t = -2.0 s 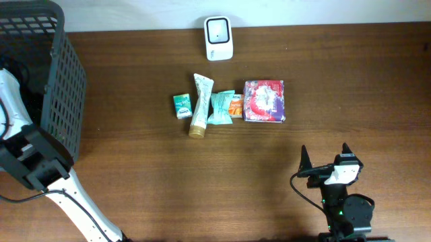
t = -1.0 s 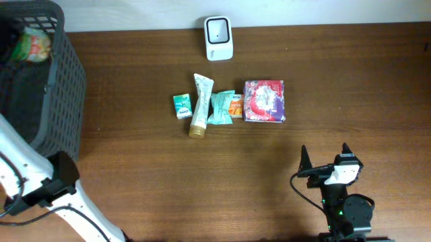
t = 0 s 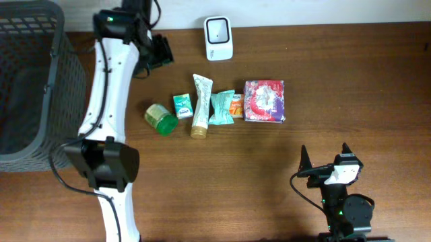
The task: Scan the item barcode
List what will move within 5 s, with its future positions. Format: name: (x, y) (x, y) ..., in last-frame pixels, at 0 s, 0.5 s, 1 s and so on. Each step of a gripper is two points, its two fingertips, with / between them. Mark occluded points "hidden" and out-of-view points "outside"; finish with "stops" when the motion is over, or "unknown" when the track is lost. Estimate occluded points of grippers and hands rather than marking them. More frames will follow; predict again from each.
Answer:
jar with green lid: (161, 119) (164, 116) (166, 118) (164, 118) (170, 112) (177, 106) (162, 96) (159, 99) (155, 101) stops
robot's left gripper: (144, 69)/(168, 60) (142, 113)/(170, 105) (158, 127)/(182, 116) (158, 132)/(175, 124) (161, 115)/(179, 107) (168, 119)/(188, 110) (159, 109)/(174, 96) (158, 110)/(170, 94) (151, 116)/(166, 90) (166, 107)/(190, 85) (93, 116)/(127, 95)

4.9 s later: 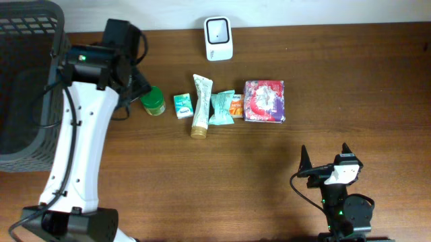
red and purple packet: (264, 101) (264, 101) (264, 101) (264, 101) (275, 103) (296, 107) (318, 111) (293, 108) (286, 107) (279, 109) (276, 101)
robot's right gripper: (305, 146)/(340, 143) (278, 165)/(299, 144) (287, 129)/(319, 114) (273, 106)/(299, 106) (282, 99)/(301, 104) (275, 110)/(275, 110) (328, 98)/(328, 98) (245, 97)/(275, 95) (314, 87)/(343, 97) (294, 112)/(295, 113) (308, 92)/(308, 92)

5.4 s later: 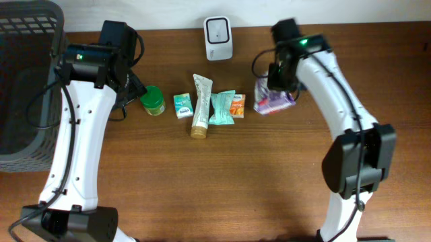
red and purple packet: (274, 93) (257, 81) (291, 77) (287, 78) (270, 65) (270, 56) (286, 57) (309, 72) (292, 86) (278, 91) (270, 92)
robot's right gripper: (281, 86)/(281, 86) (257, 40)/(257, 40) (312, 47)/(327, 54) (299, 74)/(311, 83) (283, 74)/(283, 74) (249, 27)/(249, 27) (250, 27)/(250, 27) (327, 61)/(328, 61) (282, 83)/(296, 79) (294, 66)/(326, 65) (284, 91)/(295, 96)

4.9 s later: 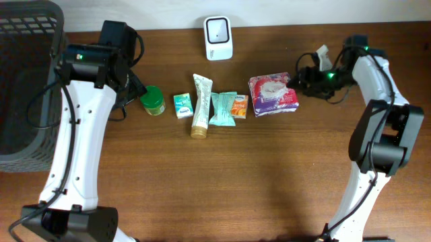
red and purple packet: (273, 94) (262, 85) (238, 59) (209, 28) (337, 26) (424, 76) (420, 96) stops
robot's right gripper: (287, 86)/(301, 91) (275, 93)/(275, 93) (247, 33)/(247, 33) (222, 32)/(223, 32) (359, 42)/(360, 42) outside outside (293, 56)/(319, 67) (237, 101)/(239, 101) (232, 112)/(232, 112) (212, 117)/(212, 117)

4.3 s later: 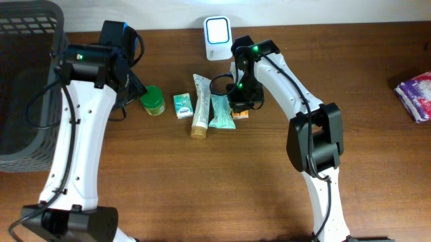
small orange tissue pack: (240, 107) (240, 107) (240, 107) (232, 111) (224, 115) (221, 117) (226, 116) (229, 115) (229, 115) (228, 116) (229, 79)
small teal tissue pack: (183, 106) (183, 106) (182, 106) (178, 104) (174, 102) stops
white tube with gold cap: (201, 106) (201, 106) (200, 106) (195, 105) (189, 104) stops
mint green pouch: (222, 111) (222, 113) (222, 115) (213, 115) (204, 116) (199, 116) stops
robot's right gripper: (234, 111)/(234, 111) (215, 116)/(215, 116) (233, 104)/(233, 104) (219, 114)/(219, 114) (210, 116)/(211, 116) (223, 115)/(236, 116) (223, 114)/(231, 116) (248, 98)/(266, 102) (231, 111)/(245, 117) (229, 118)/(229, 118) (232, 80)/(232, 80)

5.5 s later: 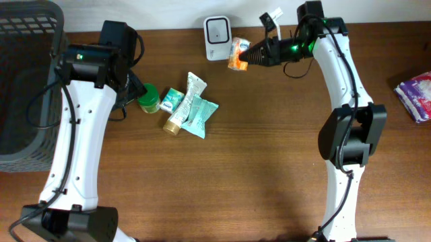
small orange tissue pack: (238, 54) (233, 69) (233, 77) (238, 75) (244, 73) (236, 48) (227, 33) (321, 49) (391, 90) (396, 110) (395, 112)
robot's right gripper: (240, 57)/(240, 57) (228, 81)/(228, 81) (244, 72)/(244, 72) (238, 77)/(238, 77) (237, 80)/(237, 80) (239, 36)/(239, 36) (225, 31)/(225, 31) (335, 37)/(335, 37) (401, 93)/(401, 93) (389, 90)/(419, 104) (294, 57)/(317, 65)

